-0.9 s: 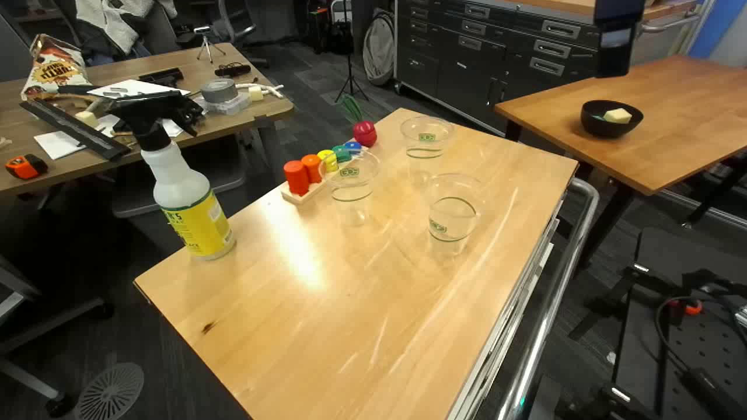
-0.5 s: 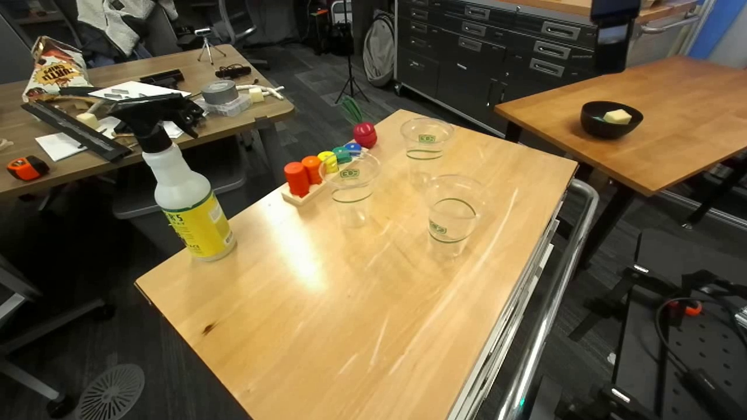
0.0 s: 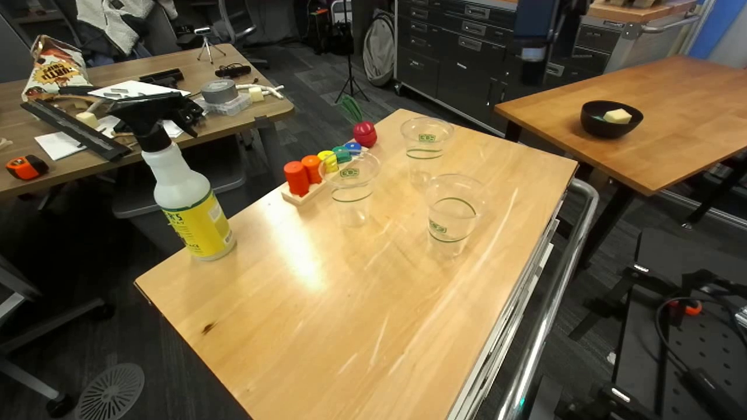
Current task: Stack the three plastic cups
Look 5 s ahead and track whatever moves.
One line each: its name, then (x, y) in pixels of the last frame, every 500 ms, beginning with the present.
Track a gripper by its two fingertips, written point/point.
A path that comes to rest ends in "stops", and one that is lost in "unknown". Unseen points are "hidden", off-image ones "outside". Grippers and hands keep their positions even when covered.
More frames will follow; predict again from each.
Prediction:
clear plastic cup: (452, 216) (452, 216) (452, 216) (452, 216) (442, 216) (438, 206) (424, 125) (424, 70) (420, 103) (418, 132) (417, 153)
gripper: (560, 59)/(533, 87) (501, 113)/(467, 140) (489, 151)/(457, 177) (474, 183)/(449, 206) (456, 200)/(448, 207) (455, 193)/(454, 193) (439, 116)/(438, 116) (450, 50)/(448, 49) (439, 98)/(438, 98) (438, 126)/(437, 125) (451, 124)/(431, 123)

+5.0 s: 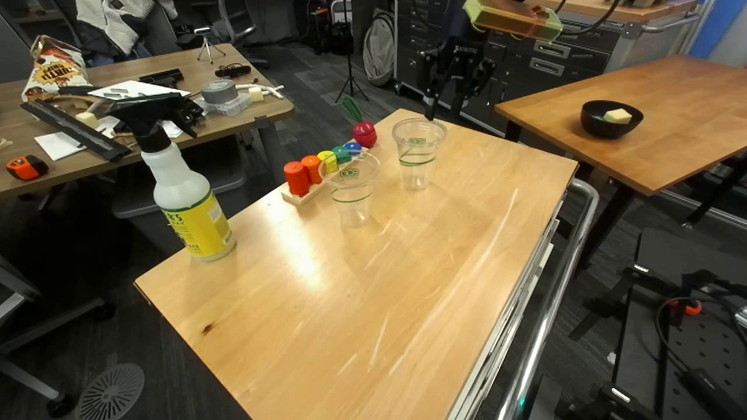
clear plastic cup: (417, 153) (417, 153) (417, 153) (416, 153) (408, 146) (386, 114) (347, 59) (349, 90) (350, 121) (352, 153) (366, 176)
clear plastic cup: (417, 155) (417, 155) (417, 155) (416, 155) (408, 149) (386, 116) (347, 64) (349, 94) (350, 124) (352, 156) (366, 178)
clear plastic cup: (351, 190) (351, 190) (351, 190) (351, 190) (351, 190) (351, 190) (351, 190) (353, 187) (354, 185) (356, 184) (365, 182)
gripper: (451, 124)/(431, 123) (466, 110)/(424, 113) (457, 121)/(416, 128) (449, 144)/(430, 149) (430, 142)/(428, 142) (411, 108)/(408, 108) (370, 49)/(367, 49) (377, 96)/(374, 97) (380, 119)/(377, 119) (376, 137)/(371, 138) (394, 135)/(364, 146)

